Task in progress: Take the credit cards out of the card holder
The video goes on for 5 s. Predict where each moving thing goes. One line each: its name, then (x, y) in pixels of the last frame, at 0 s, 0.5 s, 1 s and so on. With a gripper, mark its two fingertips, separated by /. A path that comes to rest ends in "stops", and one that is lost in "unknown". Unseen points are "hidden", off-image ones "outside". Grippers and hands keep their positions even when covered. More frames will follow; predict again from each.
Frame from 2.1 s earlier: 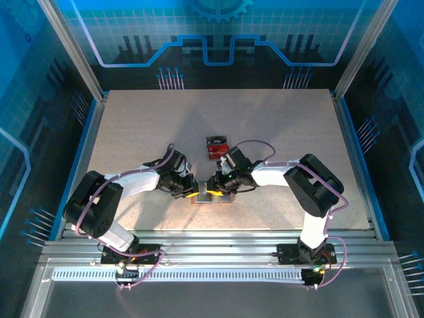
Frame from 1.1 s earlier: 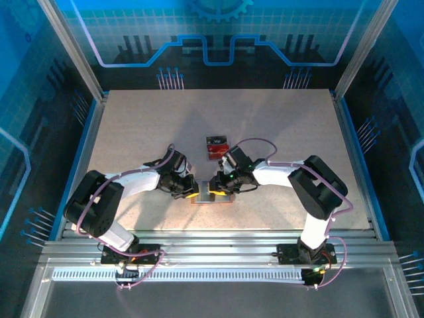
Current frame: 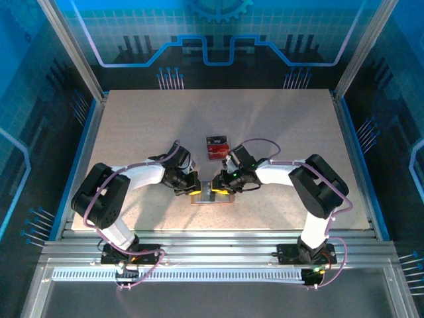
black credit card: (209, 191) (209, 191) (209, 190) (211, 189) (214, 188) (218, 182) (220, 169) (222, 155) (221, 145) (218, 140) (218, 140)
robot's left gripper: (200, 191)/(200, 191) (200, 192)/(200, 192) (200, 192)/(200, 192) (200, 192)/(200, 192) (200, 192)/(200, 192) (199, 192)/(199, 192) (199, 185)/(199, 185) (194, 185)/(194, 185) (185, 187)/(186, 187) (182, 185)/(182, 185) (181, 185)/(181, 185)
robot's right gripper: (213, 189)/(218, 191) (211, 188)/(215, 189) (211, 187)/(214, 188) (212, 187)/(213, 188) (217, 186)/(217, 186) (220, 185)/(220, 185) (222, 177)/(222, 177) (226, 155)/(226, 155) (224, 142)/(224, 142) (222, 140)/(222, 140) (217, 134)/(217, 134)

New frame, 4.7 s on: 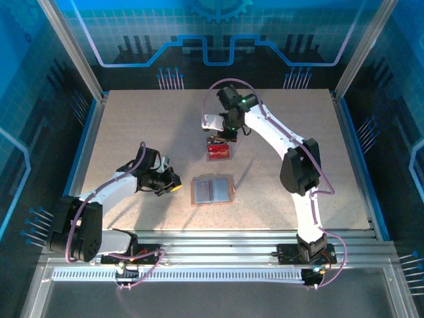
robot's left gripper: (181, 185)/(181, 185) (180, 186)/(180, 186) (179, 187)/(180, 186) (179, 187)/(180, 186) (180, 187)/(180, 186) (181, 185)/(182, 185) (188, 186)/(188, 186) (195, 193)/(195, 193) stops
robot's right gripper: (220, 136)/(220, 136) (218, 136)/(218, 136) (221, 143)/(221, 143) (221, 144)/(221, 139) (220, 135)/(220, 130) (214, 153)/(217, 146) (211, 174)/(214, 173) (202, 189)/(205, 188) (202, 193)/(205, 193) stops

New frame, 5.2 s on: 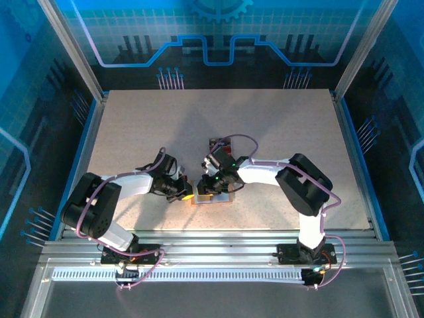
robot's left gripper: (193, 195)/(193, 195) (193, 195)/(193, 195) (193, 195)/(193, 195) (193, 196)/(193, 196) (193, 196)/(193, 196) (196, 192)/(196, 192) (197, 194)/(197, 194) (197, 192)/(198, 191) (197, 190)/(202, 187) (200, 190)/(205, 186) (202, 189)/(205, 187)
robot's right gripper: (199, 194)/(203, 194) (198, 194)/(202, 195) (198, 194)/(202, 194) (202, 194)/(207, 194) (204, 194)/(209, 194) (204, 193)/(209, 193) (206, 192)/(210, 193) stops

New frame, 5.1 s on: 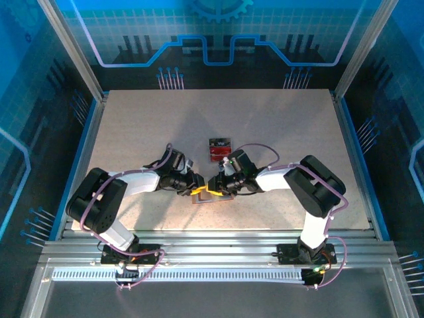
robot's left gripper: (202, 189)/(205, 187) (206, 184)/(210, 181) (217, 183)/(223, 180) (220, 188)/(228, 184) (218, 189)/(227, 184) (219, 186)/(228, 181) (210, 184)/(219, 179) (200, 188)/(207, 183) (194, 189)/(198, 186) (197, 188)/(198, 187) (196, 191)/(197, 190)
robot's right gripper: (207, 190)/(211, 191) (213, 180)/(218, 181) (231, 180)/(239, 180) (232, 180)/(240, 180) (232, 183)/(239, 183) (234, 185)/(235, 185) (236, 187)/(236, 187) (235, 186)/(238, 186) (227, 177)/(231, 178) (207, 185)/(211, 186) (204, 189)/(208, 189)

